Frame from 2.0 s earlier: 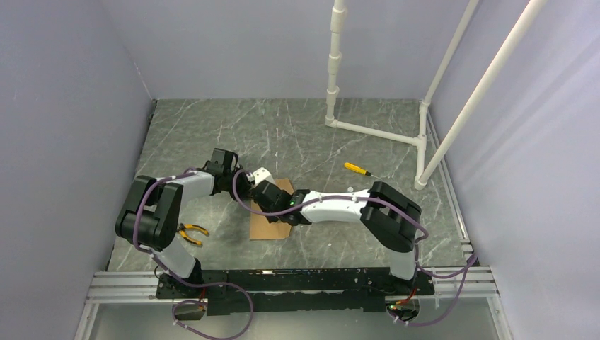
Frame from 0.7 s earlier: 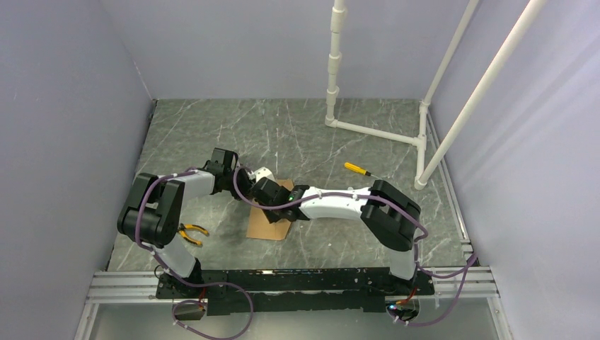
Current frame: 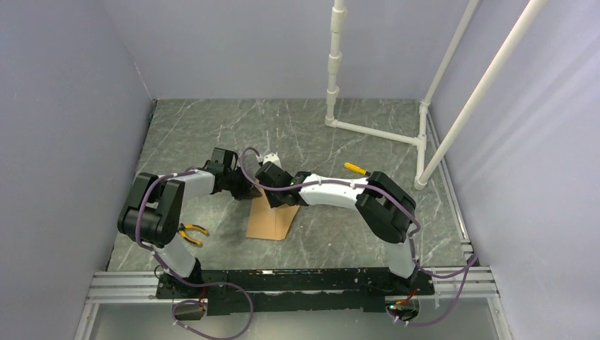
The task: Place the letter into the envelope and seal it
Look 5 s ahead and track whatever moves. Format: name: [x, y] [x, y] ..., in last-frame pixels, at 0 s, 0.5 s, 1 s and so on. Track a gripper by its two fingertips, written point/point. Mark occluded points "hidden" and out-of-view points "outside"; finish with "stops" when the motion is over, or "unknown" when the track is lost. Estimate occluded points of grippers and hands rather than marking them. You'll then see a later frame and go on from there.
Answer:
robot's left gripper: [260, 196]/[260, 196] [260, 196]/[260, 196] [261, 196]/[261, 196] [261, 195]/[261, 195] [261, 195]/[261, 195] [261, 195]/[261, 195] [257, 195]/[257, 195] [240, 178]/[242, 176] [234, 191]/[238, 190] [237, 195]/[241, 193] [244, 196]/[247, 194]
robot's right gripper: [272, 201]/[277, 199] [270, 211]/[275, 208] [271, 213]/[276, 210] [270, 203]/[275, 201] [268, 216]/[273, 214] [267, 202]/[272, 200] [291, 192]/[295, 191] [329, 201]/[333, 202] [334, 198]/[337, 200] [338, 193]/[346, 202] [348, 200]/[355, 206]

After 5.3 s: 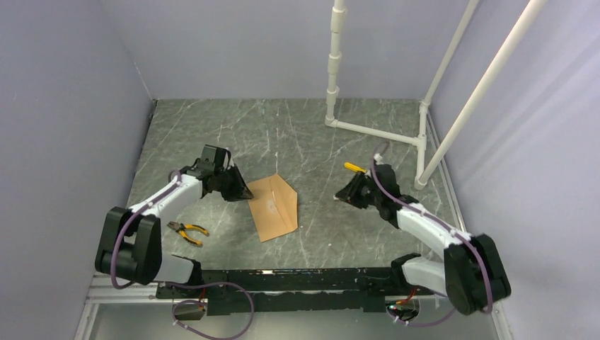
robot's left gripper: [251, 197]/[252, 196] [254, 209]/[254, 208] [256, 207]/[256, 207] [259, 203]/[260, 202] [275, 190]/[276, 189] stops
robot's right gripper: [336, 195]/[340, 197] [307, 193]/[308, 193] [285, 205]/[285, 205] [280, 210]/[280, 210] [279, 210]/[279, 210] [275, 210]/[275, 210] [267, 203]/[267, 203] [269, 206]/[269, 206] [276, 221]/[276, 221] [265, 210]/[265, 210] [276, 217]/[276, 217]

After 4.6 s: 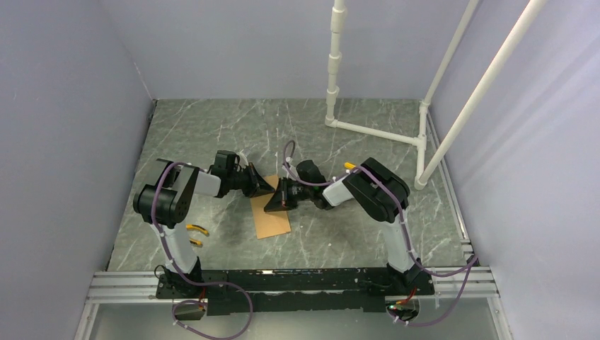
green and white glue stick: hidden hidden hidden hidden hidden hidden hidden [344, 197] [345, 198] [346, 198] [329, 191]
robot's left gripper: [273, 192]/[273, 192] [273, 192]/[273, 192] [273, 192]/[273, 192] [273, 192]/[273, 192] [273, 192]/[273, 192] [265, 189]/[269, 187] [226, 174]/[247, 166] [224, 182]/[246, 176] [227, 182]/[248, 176] [228, 183]/[249, 177] [244, 183]/[261, 178]
robot's right gripper: [265, 209]/[265, 209] [276, 215]/[276, 215] [270, 202]/[270, 202] [274, 210]/[274, 210] [285, 220]/[285, 220] [286, 195]/[287, 195] [332, 182]/[351, 183] [343, 186]/[360, 192] [343, 192]/[354, 199] [348, 196]/[353, 199] [340, 193]/[342, 195]

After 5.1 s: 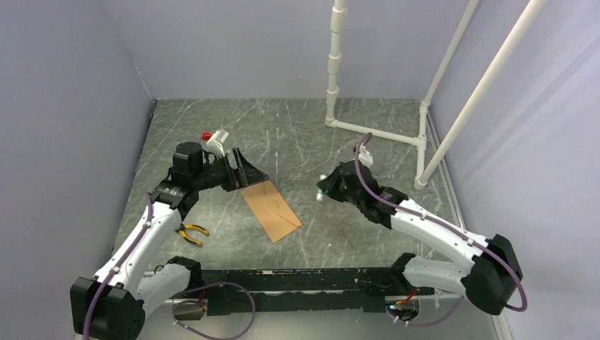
green and white glue stick: [322, 188] [290, 171] [287, 174] [286, 176] [288, 176] [286, 183] [285, 184] stops
robot's left gripper: [254, 181]/[268, 177] [282, 181]/[285, 186] [288, 181]/[289, 184] [290, 183]/[290, 183] [289, 184]/[290, 185] [287, 190]/[287, 191] [286, 186]/[289, 193] [292, 182]/[293, 184] [288, 191]/[288, 193] [287, 181]/[289, 183] [287, 195]/[286, 198]
robot's right gripper: [321, 184]/[323, 185] [288, 167]/[289, 166] [282, 169]/[283, 168] [284, 172]/[285, 171] [283, 167]/[292, 163] [284, 172]/[291, 170] [283, 173]/[284, 172] [283, 170]/[286, 169] [282, 174]/[291, 169] [281, 168]/[282, 168] [284, 188]/[284, 184]

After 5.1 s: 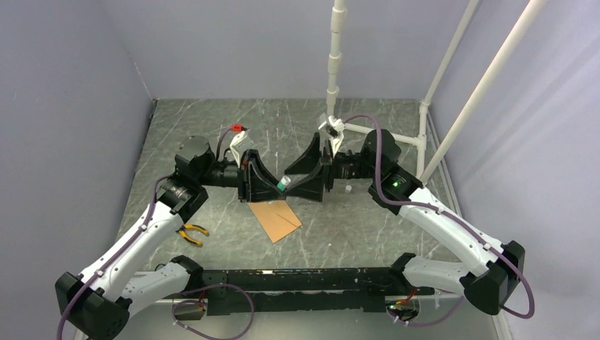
green and white glue stick: [281, 187] [272, 166] [272, 165] [272, 166] [272, 171] [275, 188] [270, 174] [268, 171] [271, 196] [271, 181] [271, 178]
robot's left gripper: [286, 191]/[286, 194] [278, 164]/[280, 166] [278, 165]/[280, 167] [277, 167]/[280, 169] [277, 168]/[279, 170] [283, 191]/[283, 194] [276, 165]/[278, 168] [276, 169]/[278, 171] [279, 197]/[279, 201] [278, 178]/[279, 182] [278, 176]/[280, 179]
robot's right gripper: [285, 190]/[285, 171] [279, 148]/[292, 148] [271, 147]/[277, 148] [268, 151]/[278, 151] [271, 154]/[272, 154] [274, 180]/[273, 178] [266, 154]/[279, 150] [267, 157]/[269, 156] [272, 190]/[271, 186] [268, 159]/[280, 154] [268, 158]/[278, 156]

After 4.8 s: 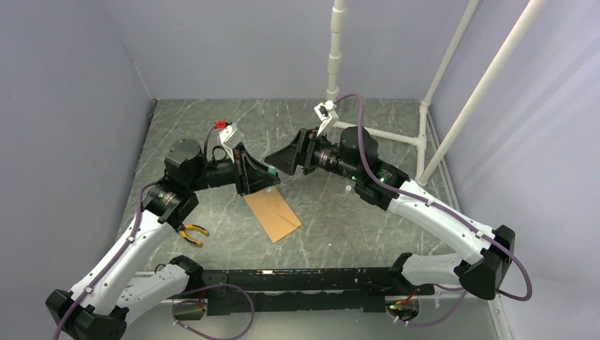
green and white glue stick: [271, 178] [271, 178] [271, 178] [271, 194] [270, 173] [252, 155] [252, 154] [261, 165] [270, 180] [276, 192] [278, 197]
robot's left gripper: [278, 175]/[279, 178] [278, 176]/[280, 179] [278, 176]/[279, 179] [280, 198]/[279, 202] [277, 173]/[279, 176] [256, 153]/[259, 151] [259, 155]/[261, 153] [253, 161]/[264, 153] [260, 172]/[274, 169] [270, 195]/[273, 194] [271, 193]/[275, 193]
robot's right gripper: [266, 158]/[280, 155] [268, 159]/[274, 157] [268, 164]/[270, 163] [271, 191]/[271, 188] [285, 168]/[301, 152] [259, 183]/[280, 169] [250, 166]/[264, 157] [256, 165]/[258, 164] [268, 182]/[270, 178] [274, 196]/[275, 192] [277, 202]/[278, 198]

